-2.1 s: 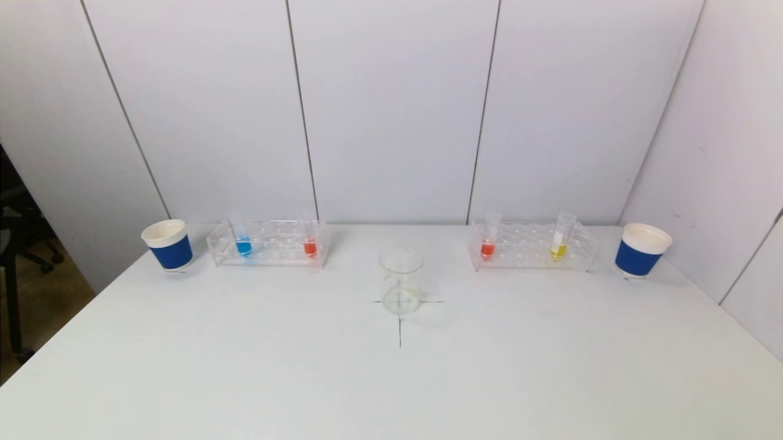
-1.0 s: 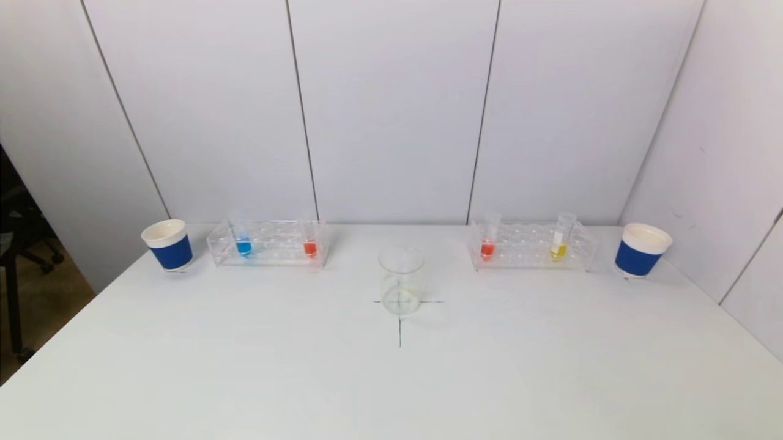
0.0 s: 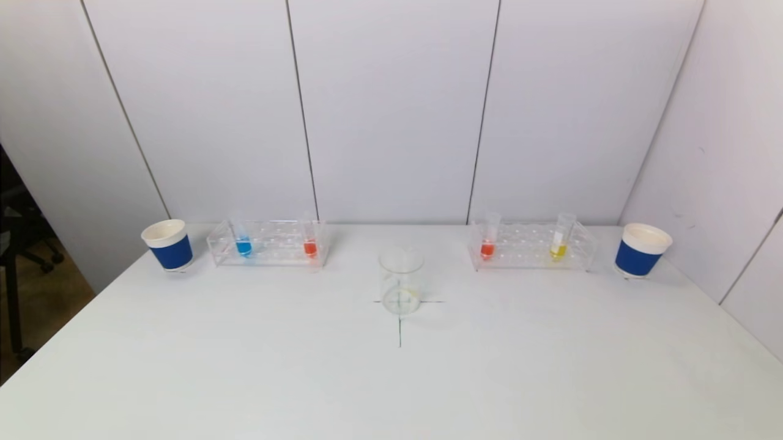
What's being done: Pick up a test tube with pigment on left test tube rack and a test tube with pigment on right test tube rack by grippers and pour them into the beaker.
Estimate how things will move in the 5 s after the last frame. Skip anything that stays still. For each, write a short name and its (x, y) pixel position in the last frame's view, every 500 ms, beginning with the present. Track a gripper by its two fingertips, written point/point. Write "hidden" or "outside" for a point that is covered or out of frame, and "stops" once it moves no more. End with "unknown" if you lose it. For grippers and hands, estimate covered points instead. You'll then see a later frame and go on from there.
robot's right gripper: outside (777, 174)/outside (683, 175)/(765, 178) (632, 188)/(702, 190) (601, 201)/(664, 204) (584, 214)/(642, 217) (573, 224)/(628, 228) (567, 227)/(620, 230) (561, 223)/(613, 226) (557, 222)/(607, 225) (554, 221)/(603, 224)

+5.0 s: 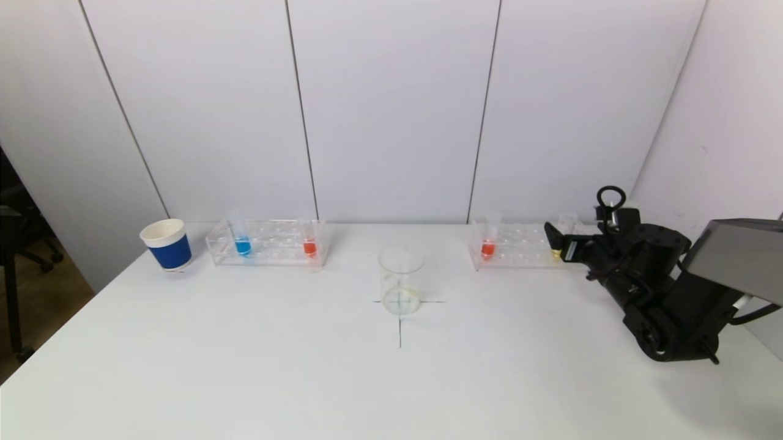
test tube with yellow pigment: (562, 237) (562, 237) (562, 237) (562, 237) (562, 237) (563, 237) (564, 237) (565, 236) (571, 226) (580, 210) (589, 184)
robot's right gripper: (554, 221)/(603, 224) (551, 219)/(600, 222) (546, 220)/(594, 223) (544, 221)/(592, 223) (544, 220)/(591, 222) (547, 220)/(587, 222) (561, 221)/(573, 221) (562, 220)/(574, 220) (567, 210)/(580, 211) (576, 195)/(589, 196) (586, 166)/(600, 166)

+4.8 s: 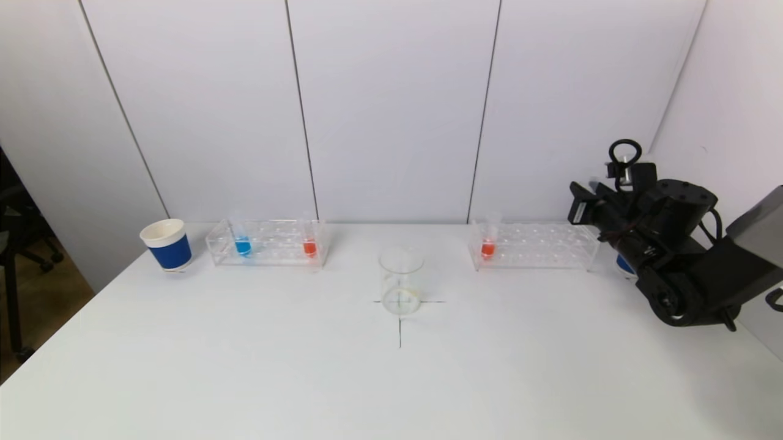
test tube with yellow pigment: (586, 199) (594, 160) (570, 106) (516, 91) (473, 115) (452, 140) (438, 158) (433, 167) (429, 186) (428, 191) (427, 195)
robot's right gripper: (582, 180)/(595, 181) (590, 136)/(604, 136) (565, 76)/(581, 75) (504, 67)/(519, 61) (458, 96)/(471, 86) (429, 123)/(440, 111) (424, 151)/(432, 137) (416, 158)/(423, 144) (414, 184)/(419, 170) (415, 189)/(419, 175) (412, 192)/(415, 177)

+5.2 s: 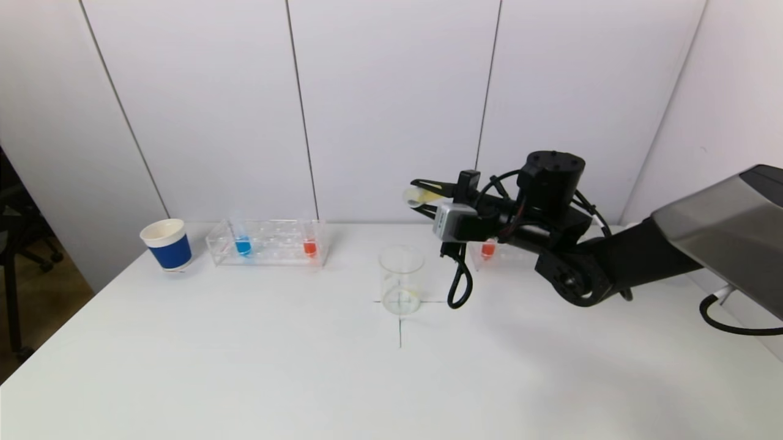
test tube with yellow pigment: (427, 196) (423, 204) (422, 213) (424, 220) (423, 219) (422, 217) (422, 217) (422, 216) (423, 214) (421, 213) (417, 209)
robot's right gripper: (412, 193)/(416, 179) (411, 201)/(414, 187) (410, 213)/(413, 199) (413, 221)/(414, 208) (411, 219)/(412, 207) (411, 218)/(412, 206) (412, 218)/(411, 207) (413, 218)/(412, 207) (413, 217)/(411, 206) (411, 216)/(408, 205) (402, 203)/(404, 190)

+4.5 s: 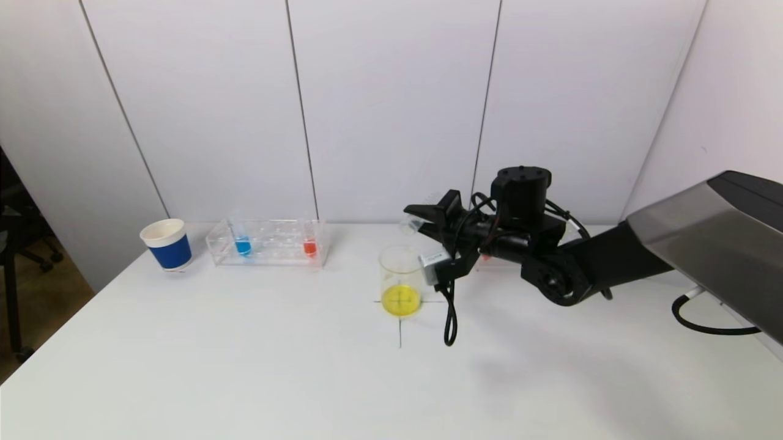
test tube with yellow pigment: (421, 213) (417, 209) (424, 197) (446, 172) (479, 149) (544, 134) (611, 134) (657, 147) (665, 170) (663, 195) (660, 208)
robot's right gripper: (411, 216)/(408, 205) (402, 202)/(403, 189) (406, 192)/(411, 179) (425, 160)/(436, 149) (463, 132)/(477, 124) (533, 115)/(549, 110) (617, 110)/(634, 108) (661, 120)/(678, 120) (669, 145)/(685, 146) (665, 175)/(680, 177) (663, 192)/(677, 194)

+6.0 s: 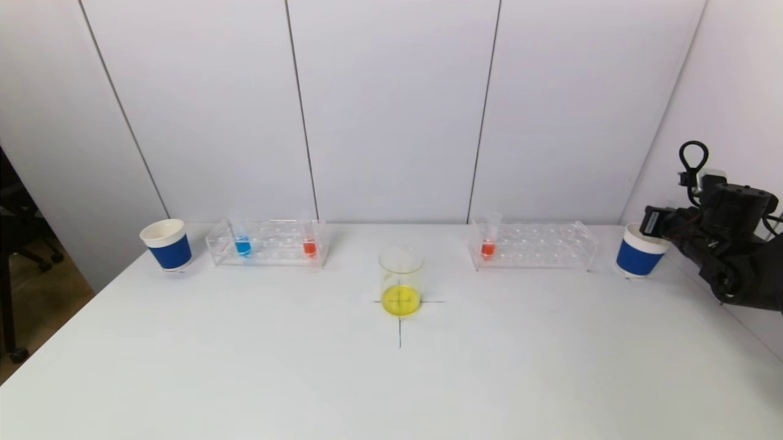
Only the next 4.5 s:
robot's right gripper: (655, 205)/(669, 208) (655, 205)/(669, 207) (650, 203)/(676, 207) (637, 200)/(692, 210) (639, 194)/(696, 204) (646, 170)/(706, 179) (636, 142)/(701, 149) (673, 128)/(750, 137) (751, 157)/outside outside

